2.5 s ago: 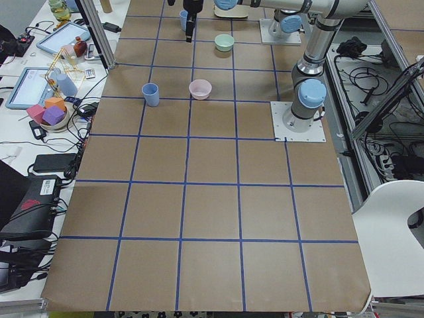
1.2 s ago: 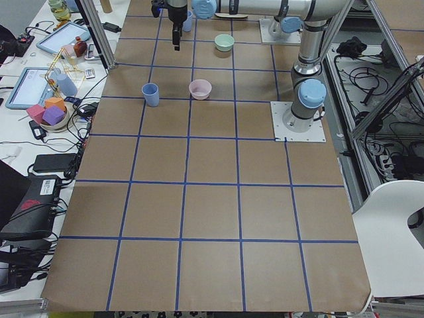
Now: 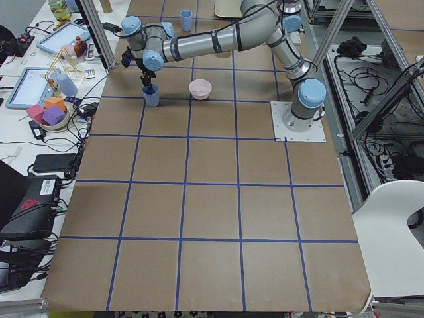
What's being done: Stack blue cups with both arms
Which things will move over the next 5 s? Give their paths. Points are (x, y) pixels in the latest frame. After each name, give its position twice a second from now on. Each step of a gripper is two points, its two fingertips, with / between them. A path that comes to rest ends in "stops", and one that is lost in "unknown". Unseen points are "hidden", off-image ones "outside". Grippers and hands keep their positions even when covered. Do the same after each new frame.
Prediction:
blue cup: (151, 95) (152, 93) (159, 76) (170, 62) (183, 59) (190, 58) stops
left gripper: (150, 90)/(146, 91) (152, 87)/(149, 87) (159, 69)/(157, 70) (170, 55)/(168, 56) (182, 52)/(180, 53) (187, 50)/(185, 50) (185, 47)/(183, 46) (180, 42)/(180, 40) (176, 36)/(176, 34) stops

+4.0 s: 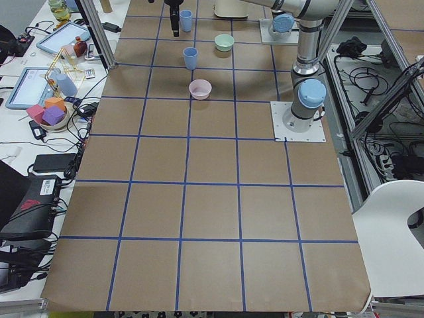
blue cup: (186, 21) (186, 21) (186, 21) (186, 21) (185, 24) (186, 29) (191, 36) (189, 41) (189, 45) (189, 49) (189, 50)
right gripper: outside outside outside (187, 15)/(184, 15) (186, 19)/(184, 18) (188, 24)/(186, 22) (193, 29)/(191, 28) (192, 34)/(189, 33) (189, 36)/(187, 34) (185, 38)/(184, 35) outside

